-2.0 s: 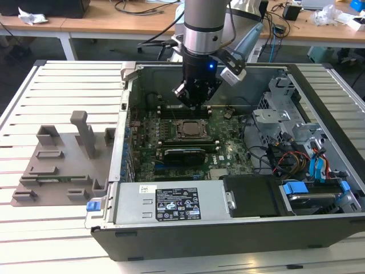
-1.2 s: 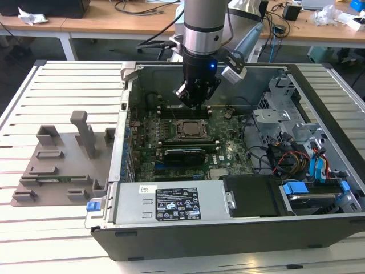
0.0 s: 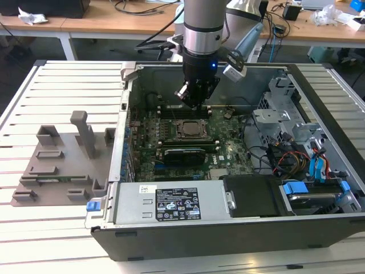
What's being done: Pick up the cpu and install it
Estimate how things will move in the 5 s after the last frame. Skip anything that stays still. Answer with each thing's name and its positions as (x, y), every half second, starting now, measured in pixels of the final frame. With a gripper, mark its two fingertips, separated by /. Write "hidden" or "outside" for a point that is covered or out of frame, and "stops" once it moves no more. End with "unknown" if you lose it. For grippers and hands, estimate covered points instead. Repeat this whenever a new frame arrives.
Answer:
gripper: (196, 116)/(196, 116) (196, 116)/(196, 116) (195, 116)/(195, 116) (195, 116)/(195, 117) (195, 117)/(194, 117) (194, 117)/(194, 117) (194, 116)/(194, 116) (194, 112)/(194, 112) (195, 108)/(195, 108) stops

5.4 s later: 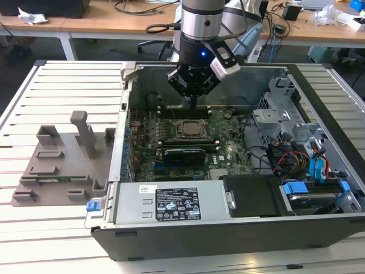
gripper: (192, 108)/(191, 108) (189, 108)/(189, 108) (187, 108)/(187, 108) (185, 108)/(185, 108) (183, 108)/(183, 108) (181, 109)/(181, 109) (179, 110)/(178, 110) (176, 110)/(175, 110) (171, 110)/(171, 110) (167, 109)/(167, 109) (164, 107)/(164, 107)

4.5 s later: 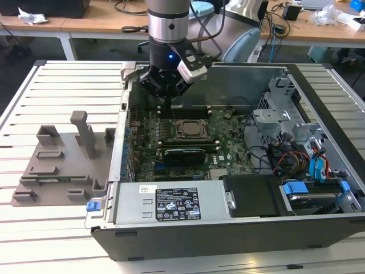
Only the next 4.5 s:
metal CPU socket lever: (173, 113) (174, 113) (175, 112) (175, 112) (176, 112) (178, 112) (180, 112) (186, 114) stops
gripper: (167, 109)/(167, 109) (164, 107)/(164, 107) (164, 105)/(164, 105) (164, 105)/(164, 105) (175, 104)/(174, 104) (176, 104)/(176, 104) (178, 104)/(178, 104) stops

